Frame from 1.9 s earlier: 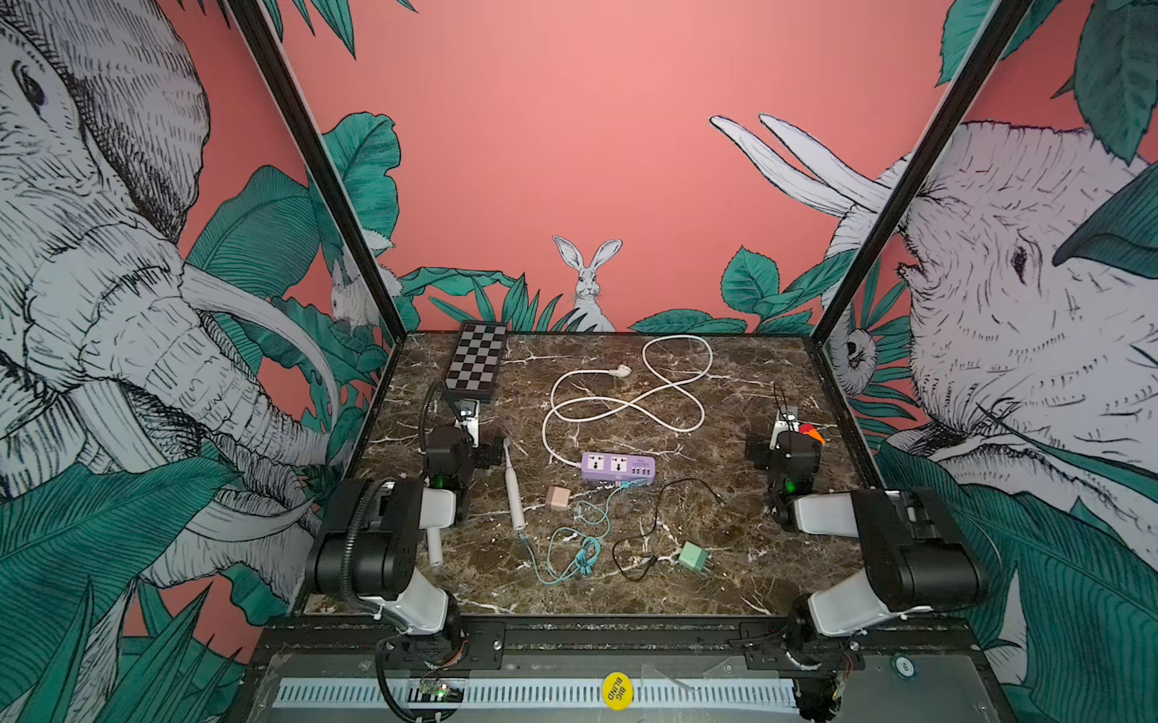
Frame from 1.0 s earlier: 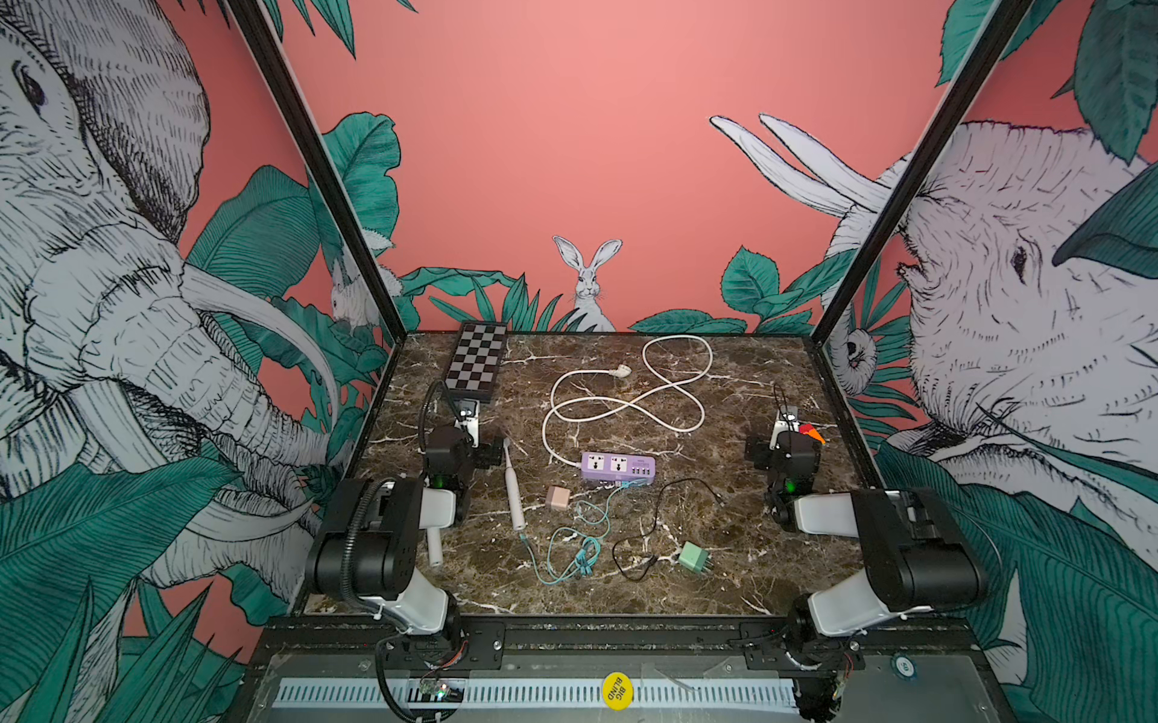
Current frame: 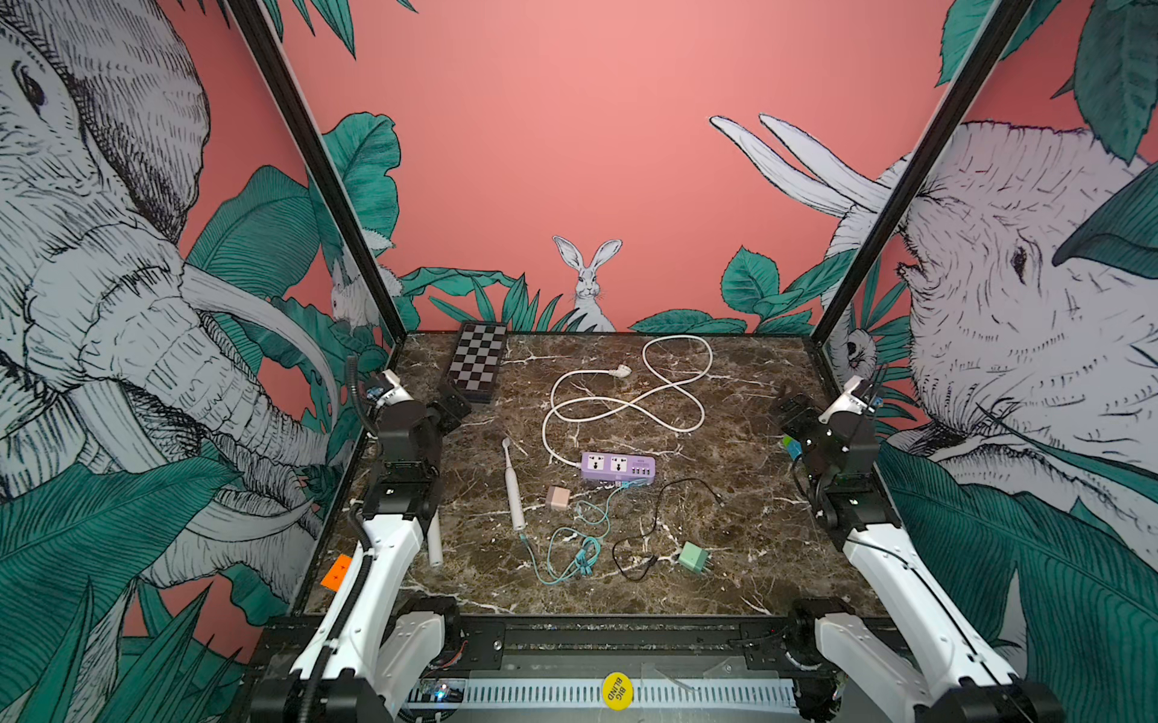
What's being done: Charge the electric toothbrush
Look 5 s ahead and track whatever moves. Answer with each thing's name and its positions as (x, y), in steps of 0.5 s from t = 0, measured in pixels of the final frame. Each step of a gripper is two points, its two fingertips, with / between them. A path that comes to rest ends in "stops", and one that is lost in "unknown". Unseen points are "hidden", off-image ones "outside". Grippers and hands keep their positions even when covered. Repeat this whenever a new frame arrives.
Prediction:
robot's left gripper: (411, 407)/(451, 380) (489, 497)/(515, 455) (499, 502)/(533, 465) (477, 493)/(517, 461) (478, 498)/(519, 467) (464, 516)/(500, 479) (452, 522)/(491, 487) (455, 518)/(497, 485) (461, 514)/(502, 483) (471, 509)/(514, 482) (478, 506)/(521, 481)
robot's right gripper: (785, 382)/(822, 407) (734, 434)/(774, 450) (703, 489)/(734, 498) (650, 543)/(677, 539) (631, 549)/(658, 547) (558, 555)/(582, 541) (586, 540)/(609, 530) (592, 535)/(614, 525) (622, 491)/(644, 488) (644, 487)/(664, 477) (637, 485)/(649, 477)

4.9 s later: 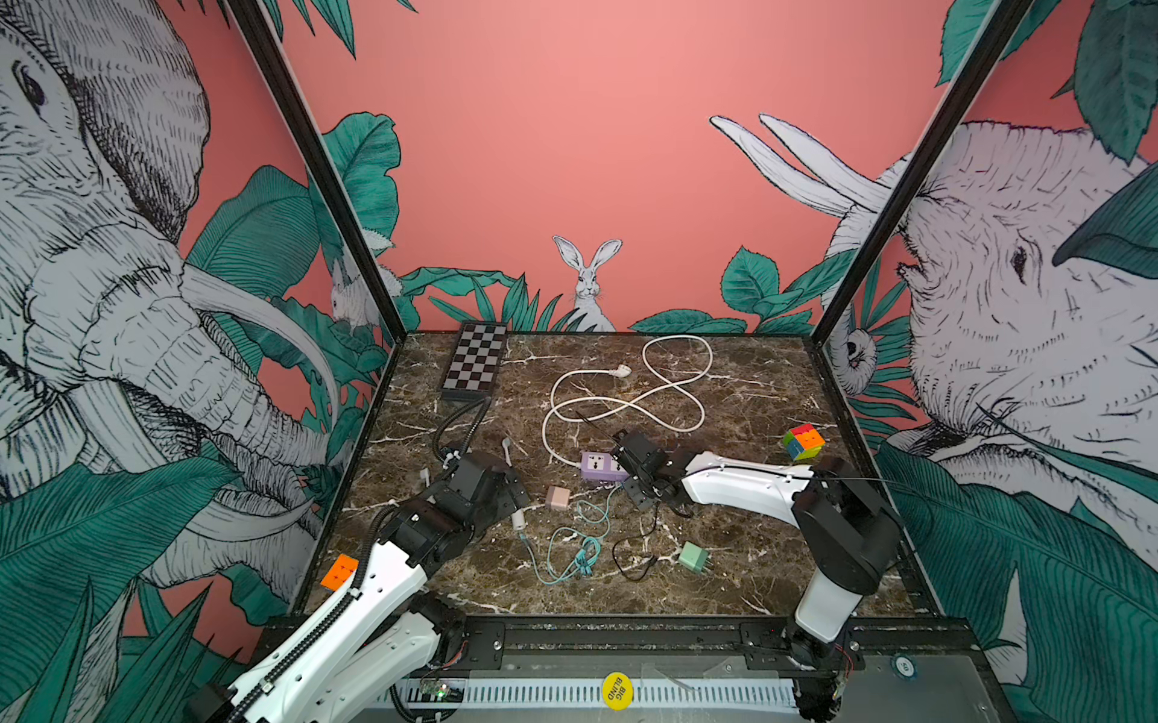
robot's left gripper: (477, 507)/(521, 481) (485, 505)/(528, 480) (491, 502)/(533, 479) (491, 501)/(534, 478) (492, 501)/(534, 478) (493, 502)/(535, 479) (494, 503)/(536, 480) (502, 498)/(541, 474) (550, 477)/(568, 442) (579, 477)/(589, 453) (582, 475)/(589, 459)
robot's right gripper: (638, 486)/(652, 476) (634, 485)/(635, 484) (630, 484)/(645, 473) (624, 480)/(636, 470) (621, 480)/(628, 474) (622, 480)/(632, 470) (623, 477)/(623, 477) stops

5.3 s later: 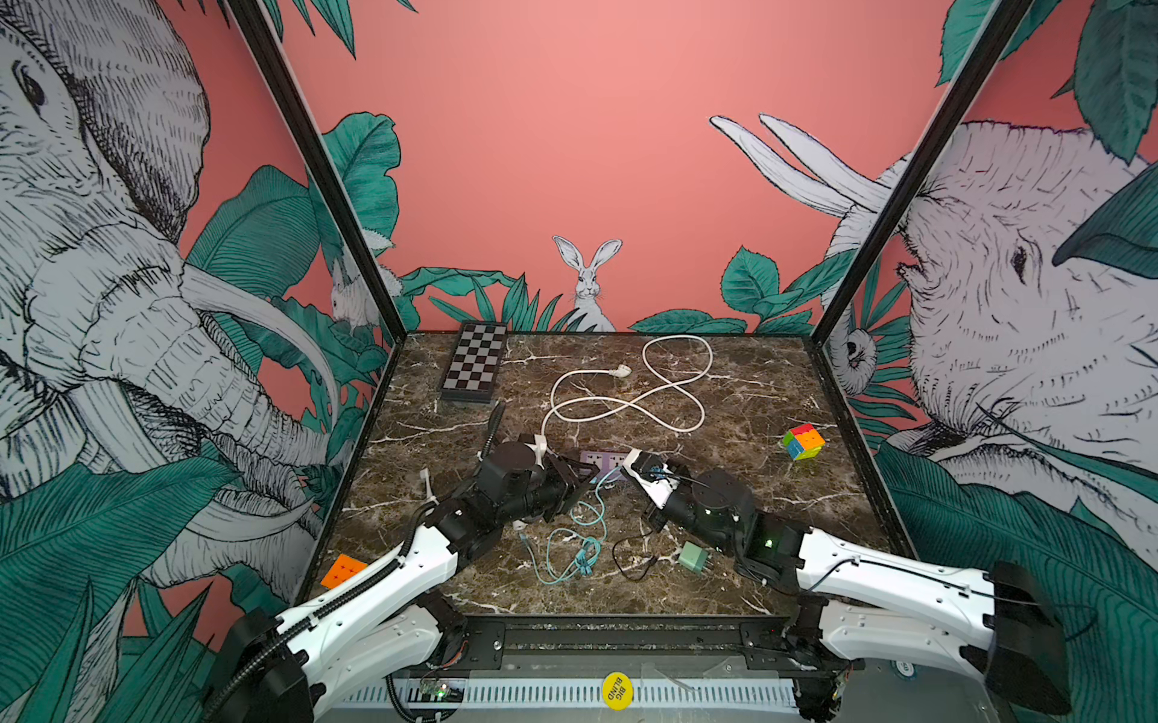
robot's left gripper: (590, 480)/(597, 468) (587, 479)/(592, 469) (587, 477)/(591, 469) (588, 474)/(591, 469) (589, 472)/(591, 470) (589, 472)/(590, 470) (585, 465)/(587, 463) (591, 442)/(593, 441) stops
robot's right gripper: (621, 471)/(621, 471) (620, 472)/(621, 472) (620, 473)/(621, 472) (620, 473)/(621, 472) (620, 472)/(620, 472) (614, 480)/(629, 461) (687, 452)/(725, 436) (643, 432)/(649, 436) (625, 455)/(622, 448) (607, 455)/(607, 453) (601, 453)/(598, 451)

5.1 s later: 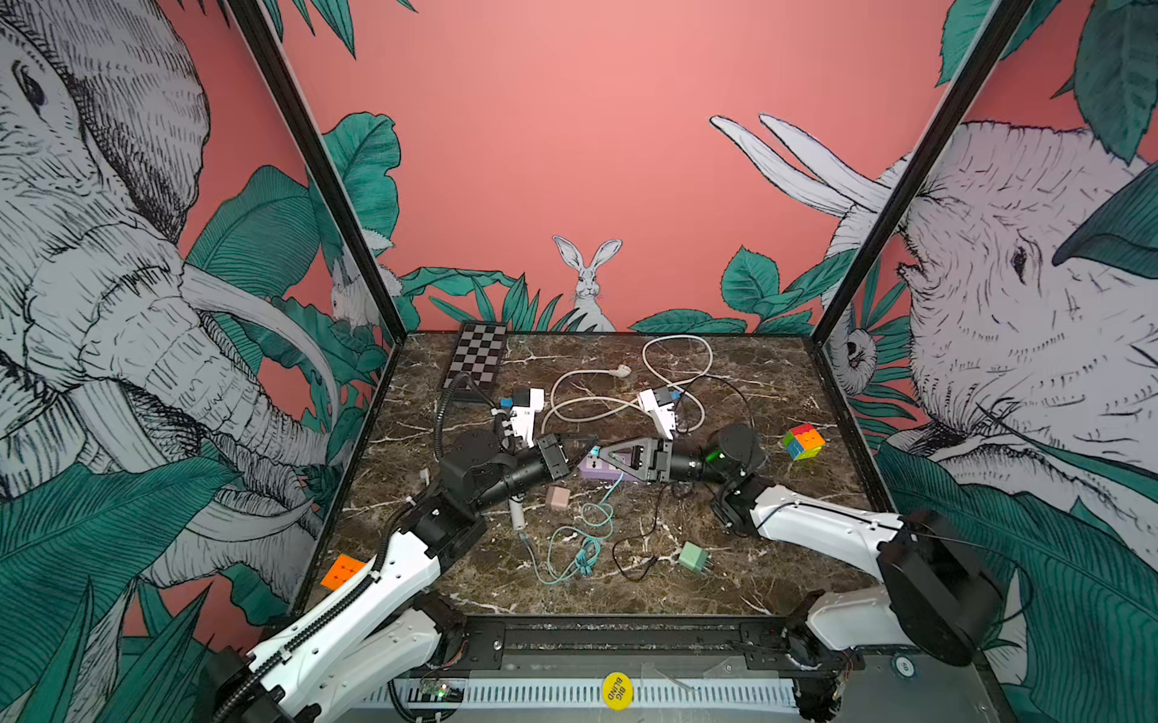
robot's left gripper: (596, 438)/(598, 437) (598, 437)/(599, 436) (598, 435)/(599, 434) (564, 446)/(587, 430) (541, 507)/(574, 474) (533, 522)/(566, 488) (542, 511)/(571, 481) (549, 507)/(571, 485) stops
robot's right gripper: (599, 454)/(597, 453) (596, 453)/(594, 452) (595, 452)/(595, 452) (615, 456)/(615, 456) (644, 491)/(645, 490) (650, 501)/(651, 500) stops

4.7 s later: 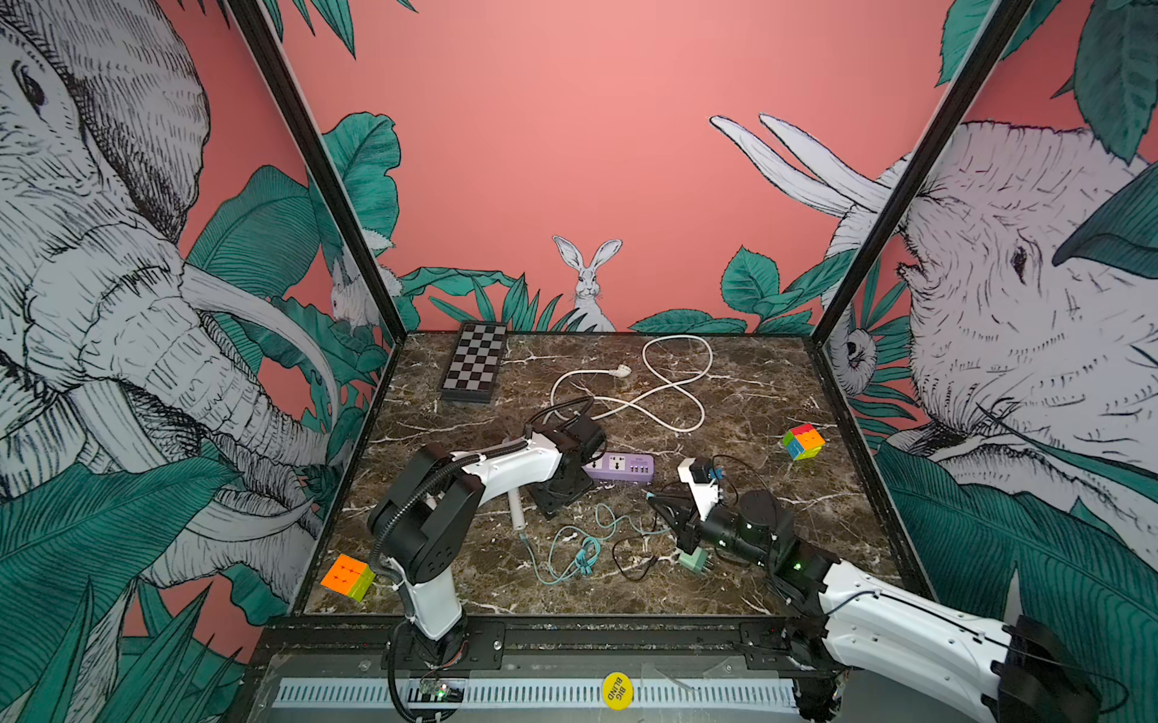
pink charger adapter: hidden hidden hidden (561, 490) (565, 464) (570, 465) (575, 474) stops
robot's left gripper: (551, 511)/(577, 492) (549, 506)/(573, 490) (554, 501)/(572, 489) (555, 495)/(571, 486) (551, 457)/(566, 444) (568, 461)/(579, 445) (570, 477)/(581, 460) stops
robot's right gripper: (649, 500)/(650, 499) (648, 502)/(649, 501) (646, 503)/(647, 502) (650, 504)/(651, 503) (642, 496)/(643, 495) (612, 504)/(613, 502) (602, 485)/(603, 483) (593, 487)/(594, 485) stops

